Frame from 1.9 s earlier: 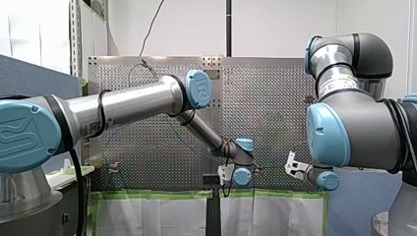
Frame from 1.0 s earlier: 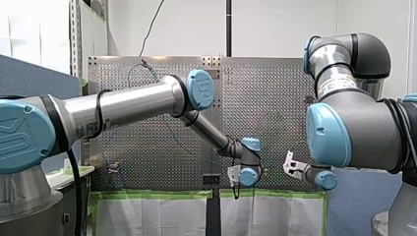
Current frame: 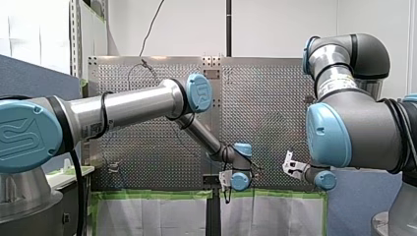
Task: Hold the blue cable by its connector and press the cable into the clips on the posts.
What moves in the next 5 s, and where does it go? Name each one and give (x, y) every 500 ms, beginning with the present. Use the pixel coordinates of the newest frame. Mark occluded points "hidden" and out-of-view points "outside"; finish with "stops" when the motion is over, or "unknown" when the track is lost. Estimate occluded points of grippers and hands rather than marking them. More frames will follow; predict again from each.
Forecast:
robot's left gripper: (248, 171) (247, 173) (247, 169) (242, 165) (243, 168) (248, 161) (242, 172) (251, 174) (259, 172) stops

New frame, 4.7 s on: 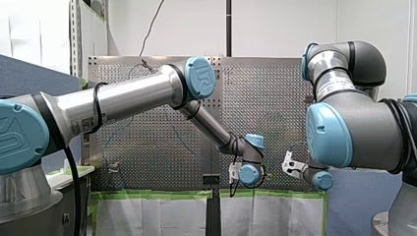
robot's left gripper: (261, 171) (261, 172) (264, 164) (260, 147) (256, 135) (254, 127) (248, 120) (236, 108) (222, 99) (215, 116) (203, 142)
robot's right gripper: (290, 165) (290, 165) (291, 166) (291, 166) (290, 166) (289, 166) (289, 166) (288, 166) (289, 163) (291, 152) (290, 136)

